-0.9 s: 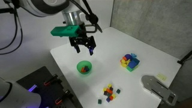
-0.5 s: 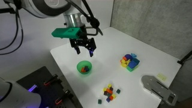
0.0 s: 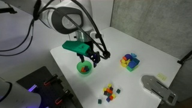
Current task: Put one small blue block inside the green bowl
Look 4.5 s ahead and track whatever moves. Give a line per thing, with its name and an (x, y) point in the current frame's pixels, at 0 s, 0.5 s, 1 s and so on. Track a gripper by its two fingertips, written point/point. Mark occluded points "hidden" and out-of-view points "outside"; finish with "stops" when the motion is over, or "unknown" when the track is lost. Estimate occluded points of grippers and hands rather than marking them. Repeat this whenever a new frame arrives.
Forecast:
small dark green block: (100, 102) (100, 102) (100, 102) (100, 102) (100, 102) (100, 102) (101, 96) (98, 80) (89, 66) (87, 69)
gripper: (95, 67)/(83, 63) (101, 77)/(91, 71) (106, 88)/(96, 82) (105, 99)/(96, 92) (104, 105)/(95, 98) (102, 105)/(97, 101) (102, 100)/(99, 98) (100, 81)/(97, 79) (90, 65)/(87, 64) (91, 61)/(82, 58)

